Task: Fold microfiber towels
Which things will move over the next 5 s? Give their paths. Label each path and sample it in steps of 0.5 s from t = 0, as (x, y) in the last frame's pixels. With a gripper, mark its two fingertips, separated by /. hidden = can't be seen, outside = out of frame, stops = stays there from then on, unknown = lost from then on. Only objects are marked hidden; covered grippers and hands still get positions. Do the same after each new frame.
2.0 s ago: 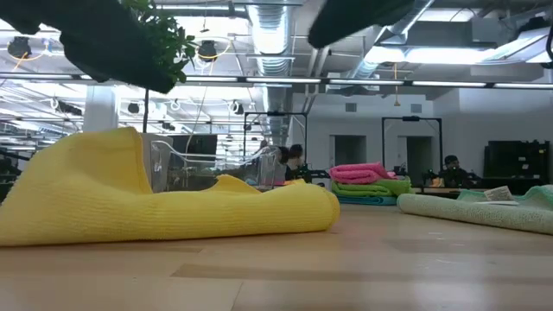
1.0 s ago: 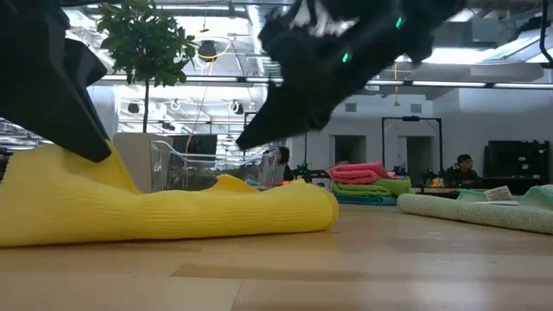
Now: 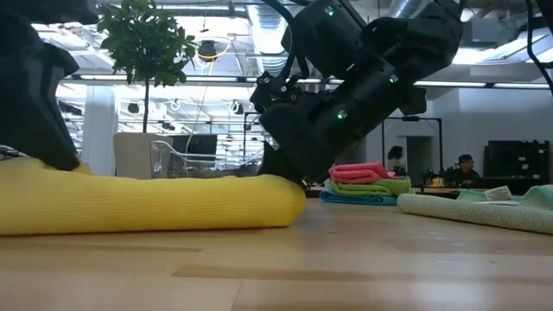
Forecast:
yellow microfiber towel: (138, 203) (138, 204) (142, 205) (150, 205) (154, 206) (151, 208) (146, 210) (142, 211) stops
robot's left gripper: (73, 166)/(73, 167) (75, 184)/(74, 185) (77, 137)/(72, 145) (107, 30)/(105, 22) (121, 148)/(121, 148) (80, 218)/(80, 218) (68, 222)/(68, 222) (74, 135)/(74, 135) (79, 216)/(79, 216) (71, 219)/(71, 219) (72, 151)/(72, 151)
robot's right gripper: (241, 220)/(242, 219) (242, 222)/(243, 221) (243, 223)/(244, 222) (254, 162)/(255, 162) (219, 171)/(220, 171) (216, 210)/(217, 210) (210, 216)/(212, 216) (206, 231)/(209, 230) (206, 215)/(208, 214) (147, 151)/(149, 152) (154, 231)/(155, 232)

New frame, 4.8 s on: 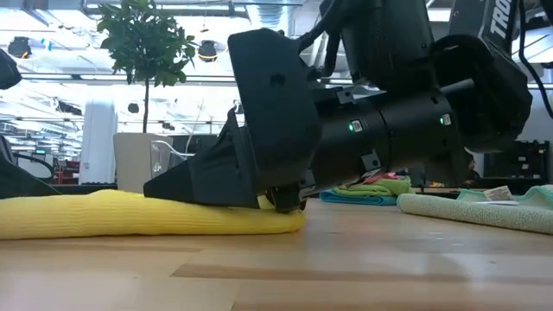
yellow microfiber towel: (142, 213) (142, 214) (142, 214) (142, 215) (144, 215) (146, 214) (149, 213) (158, 212) (167, 211) (170, 204) (171, 196)
robot's left gripper: (71, 217)/(71, 217) (74, 50)/(74, 50) (83, 229)/(83, 229) (81, 232)/(81, 232) (65, 104)/(65, 104) (86, 47)/(87, 45) (101, 143)/(112, 137) (99, 201)/(110, 205) (121, 208)/(124, 210) (132, 182)/(132, 183) (139, 153)/(139, 153)
robot's right gripper: (152, 228)/(155, 228) (153, 228)/(156, 229) (145, 120)/(147, 122) (120, 224)/(123, 224) (129, 239)/(132, 239) (229, 107)/(236, 112) (227, 182)/(244, 185) (234, 206)/(251, 206) (245, 209)/(250, 209) (245, 184)/(245, 184) (253, 148)/(254, 148)

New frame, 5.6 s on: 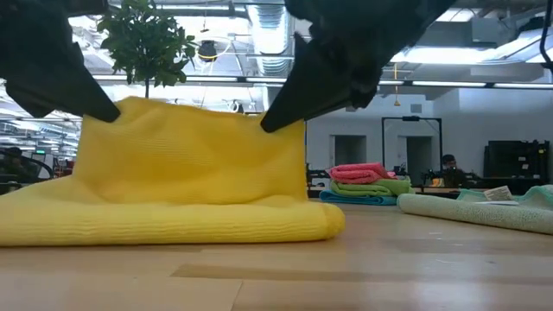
yellow microfiber towel: (173, 186) (173, 180) (173, 179) (170, 188) (160, 204) (163, 211) (164, 217) (164, 219) (164, 223) (167, 226) (168, 229)
robot's left gripper: (115, 121)/(115, 121) (73, 112)/(73, 112) (57, 97)/(57, 97) (8, 139)/(7, 139) outside outside outside outside outside outside outside
robot's right gripper: (267, 129)/(268, 129) (286, 113)/(288, 114) (298, 115)/(299, 117) (311, 154)/(312, 155) (319, 174)/(317, 175) (268, 67)/(275, 85) (265, 154)/(269, 160) (315, 143)/(313, 145) (292, 182)/(293, 184) (433, 201)/(405, 200) (235, 73)/(244, 86)

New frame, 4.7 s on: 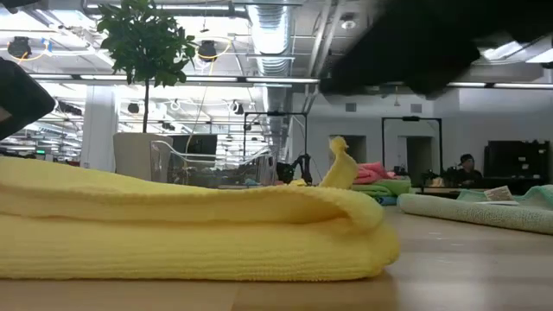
robot's left gripper: outside outside outside (116, 56)/(114, 53) (24, 213)/(24, 213) outside outside outside outside outside outside
robot's right gripper: (337, 78)/(327, 97) (195, 178)/(209, 182) outside/(219, 304) outside/(218, 303) outside/(216, 300) (205, 299)/(220, 283) (192, 95)/(207, 109) (208, 249)/(223, 241) (208, 249)/(224, 242) (198, 88)/(211, 102) (213, 189)/(227, 191)

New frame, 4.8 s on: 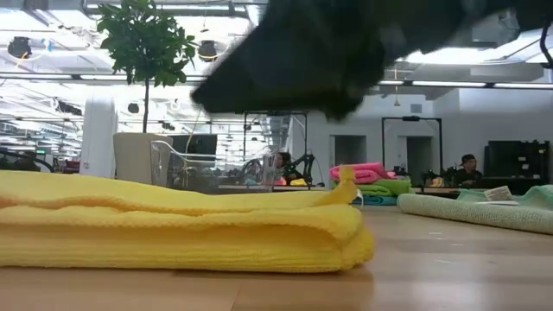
yellow microfiber towel: (164, 225) (164, 225) (166, 230) (176, 227) (186, 228) (195, 229) (236, 213) (297, 185) (343, 163) (363, 146) (355, 120)
robot's left gripper: outside (54, 149)/(54, 149) (46, 233)/(46, 233) (67, 224)/(67, 224) (89, 216)/(89, 216) (97, 211)/(97, 211) (109, 202)/(109, 202) (119, 105)/(119, 105) (126, 95)/(126, 95) (149, 132)/(149, 132) (163, 154)/(163, 154)
robot's right gripper: (195, 99)/(209, 110) (235, 224)/(248, 221) (247, 228)/(257, 223) (397, 124)/(409, 146) (342, 153)/(387, 192) (309, 209)/(377, 250) (336, 233)/(359, 246) (349, 168)/(350, 169) (369, 121)/(370, 121) (374, 112)/(374, 112) (368, 90)/(368, 90)

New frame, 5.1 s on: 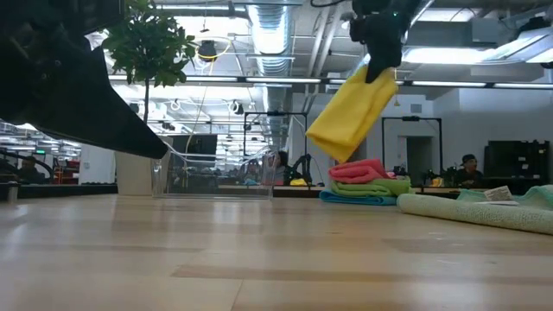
yellow microfiber towel: (353, 113) (362, 106) (362, 114) (363, 106) (363, 122) (364, 142) (361, 153) (358, 157) (356, 160) (358, 164) (361, 168)
robot's left gripper: (164, 154)/(164, 154) (173, 156)/(173, 156) (181, 161)/(181, 161) (180, 164)/(180, 164) (182, 163)/(182, 163) (187, 166)/(187, 166) (189, 170)/(189, 170) (189, 170)/(189, 170) (189, 170)/(189, 170) (191, 164)/(191, 164) (197, 159)/(197, 159)
robot's right gripper: (367, 84)/(367, 84) (375, 71)/(375, 72) (374, 81)/(374, 82) (377, 70)/(376, 71) (374, 81)/(374, 83) (375, 117)/(375, 118) (370, 142)/(371, 143) (369, 147)/(371, 148) (332, 122)/(338, 130) (325, 136)/(332, 138) (350, 171)/(354, 172)

